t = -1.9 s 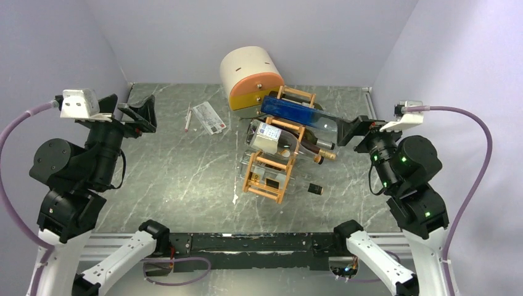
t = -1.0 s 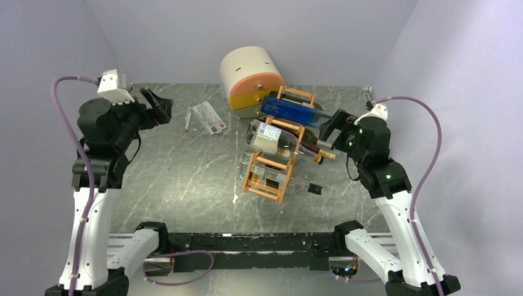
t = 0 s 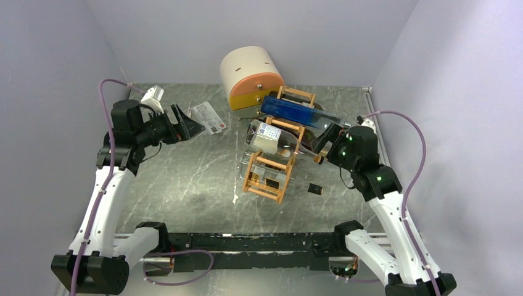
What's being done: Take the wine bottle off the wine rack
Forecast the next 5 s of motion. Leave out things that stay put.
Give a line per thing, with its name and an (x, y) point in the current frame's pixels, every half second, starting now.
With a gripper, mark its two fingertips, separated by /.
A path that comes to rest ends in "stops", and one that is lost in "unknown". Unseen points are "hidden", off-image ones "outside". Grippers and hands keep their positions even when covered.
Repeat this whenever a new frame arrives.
clear glass bottle with white label: (276, 141) (276, 141) (276, 141) (276, 141) (276, 141) (277, 140) (276, 139) (274, 137) (270, 134) (264, 130) (243, 133)
robot's left gripper: (188, 131)/(204, 127) (199, 133)/(214, 131) (200, 133)/(214, 131) (200, 134)/(214, 132) (199, 134)/(213, 132) (199, 135)/(213, 133) (198, 135)/(213, 133) (197, 136)/(212, 133) (195, 136)/(211, 134) (187, 137)/(205, 133) (178, 138)/(197, 134)
robot's right gripper: (313, 142)/(333, 153) (320, 142)/(330, 165) (315, 149)/(318, 173) (309, 143)/(310, 166) (303, 143)/(304, 162) (305, 144)/(304, 157) (305, 138)/(304, 147) (302, 131)/(303, 139) (294, 118)/(297, 123) (279, 101)/(285, 104) (244, 93)/(250, 91)

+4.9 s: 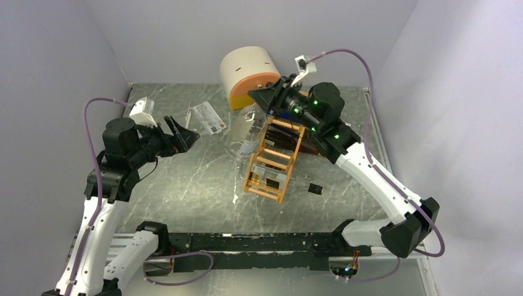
clear glass bottle with white label: (247, 131) (214, 146) (208, 152) (207, 162) (207, 162) (207, 162) (207, 162) (207, 162) (207, 162) (194, 154) (161, 133)
robot's left gripper: (180, 138)/(198, 134) (157, 140)/(179, 134) (138, 153)/(160, 144) (139, 154)/(160, 145) (141, 155)/(162, 145) (158, 145)/(180, 145) (171, 137)/(193, 141) (183, 137)/(203, 143) (193, 141)/(212, 147) (195, 142)/(202, 144) (145, 110)/(153, 108)
robot's right gripper: (249, 91)/(255, 90) (200, 113)/(206, 108) (189, 128)/(194, 122) (187, 145)/(191, 138) (182, 141)/(190, 128) (194, 128)/(212, 111) (252, 119)/(279, 109) (264, 135)/(291, 124) (274, 137)/(301, 127) stops

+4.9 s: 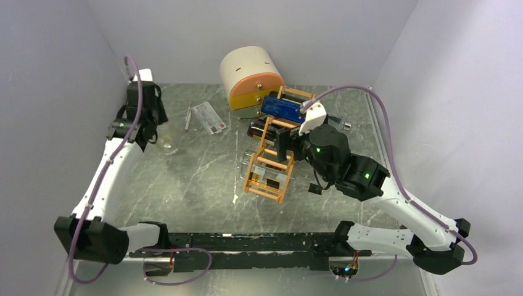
clear glass bottle with white label: (163, 133) (148, 127) (137, 123) stops
robot's left gripper: (153, 114)/(161, 112) (117, 105)/(125, 102) (120, 106)/(127, 102) (103, 91)/(126, 82) (109, 60)/(133, 59) (183, 74)/(202, 78) (196, 80)/(212, 83) (201, 85)/(221, 88) (209, 86)/(229, 91) stops
robot's right gripper: (276, 140)/(303, 130) (263, 131)/(290, 120) (260, 133)/(287, 122) (260, 138)/(287, 128) (288, 131)/(318, 126) (344, 106)/(368, 117) (355, 107)/(362, 129) (335, 113)/(339, 138) (325, 111)/(328, 136) (327, 111)/(327, 136) (326, 109)/(323, 130)

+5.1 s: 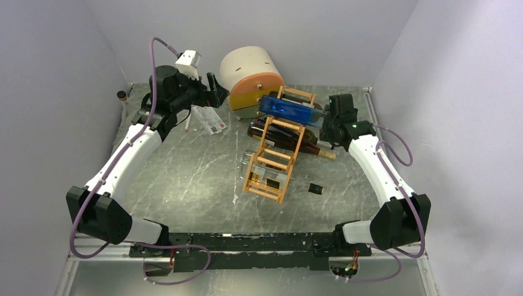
blue square bottle: (298, 113) (296, 111) (289, 101) (264, 91) (236, 100) (207, 138) (204, 158) (203, 161) (203, 160) (203, 160) (193, 147)
robot's left gripper: (209, 88)/(229, 93) (209, 88)/(229, 93) (207, 85)/(228, 91) (195, 80)/(218, 88) (187, 108)/(209, 116) (181, 127)/(203, 131) (172, 135)/(195, 133) (167, 140)/(190, 136) (184, 133)/(206, 135) (189, 136)/(211, 144) (187, 138)/(203, 142)
robot's right gripper: (325, 111)/(322, 129) (322, 108)/(320, 124) (316, 87)/(321, 101) (299, 56)/(310, 64) (236, 78)/(247, 80) (207, 113)/(219, 109) (194, 146)/(202, 132) (191, 155)/(199, 140) (193, 153)/(208, 130) (223, 154)/(239, 129) (237, 153)/(256, 128)

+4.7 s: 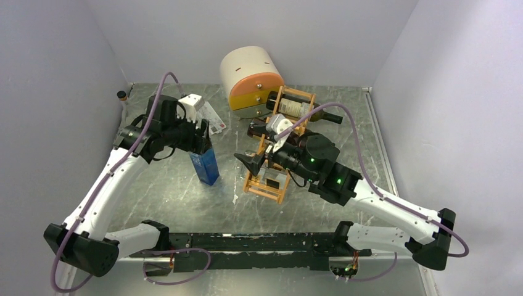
blue square bottle: (203, 159) (184, 136) (168, 118) (161, 113) (160, 114) (158, 113) stops
robot's left gripper: (193, 139)/(212, 146) (173, 128)/(191, 130) (152, 100)/(170, 100) (150, 96)/(167, 96) (148, 96)/(164, 96) (140, 96)/(164, 95) (126, 86)/(155, 84) (130, 80)/(160, 79) (187, 95)/(211, 103) (198, 97)/(221, 106) (205, 100)/(226, 109)
robot's right gripper: (235, 153)/(252, 127) (239, 151)/(259, 128) (254, 148)/(276, 128) (256, 146)/(279, 127) (255, 147)/(278, 129) (252, 146)/(275, 128) (256, 145)/(280, 130) (293, 131)/(323, 129) (319, 145)/(345, 153) (321, 173)/(337, 194) (313, 184)/(323, 204)

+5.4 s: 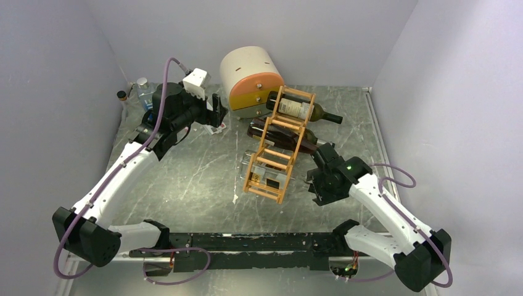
clear bottle with black and gold label: (274, 176) (273, 176) (272, 176) (275, 176) (283, 178) (297, 180) (306, 180) (312, 181) (312, 186) (310, 188) (310, 191)
wooden wine rack: (279, 145) (279, 145) (279, 145) (279, 145) (279, 145) (279, 145) (280, 145) (286, 148) (290, 150) stops
green wine bottle with cream label: (301, 108) (301, 108) (301, 108) (301, 108) (301, 108) (301, 108) (301, 108) (305, 111) (311, 114) stops
brown bottle with gold foil: (287, 141) (287, 141) (287, 141) (287, 141) (287, 141) (287, 141) (288, 141) (295, 144) (298, 146) stops
dark bottle with silver neck: (294, 135) (294, 135) (294, 135) (294, 135) (294, 135) (294, 135) (295, 135) (302, 137) (305, 141) stops
robot's left gripper: (208, 102)/(228, 110) (209, 102)/(229, 111) (210, 102)/(230, 111) (210, 102)/(230, 112) (213, 104)/(232, 113) (215, 105)/(234, 115) (217, 107)/(236, 116) (218, 107)/(237, 117) (253, 129)/(266, 145) (260, 158)/(273, 175) (261, 169)/(270, 175)
robot's right gripper: (309, 182)/(315, 199) (306, 182)/(311, 198) (307, 181)/(310, 193) (310, 177)/(312, 188) (319, 178)/(319, 186) (333, 175)/(333, 182) (343, 170)/(344, 176) (352, 161)/(355, 166) (351, 169)/(352, 175) (349, 175)/(350, 182) (352, 184)/(351, 190)

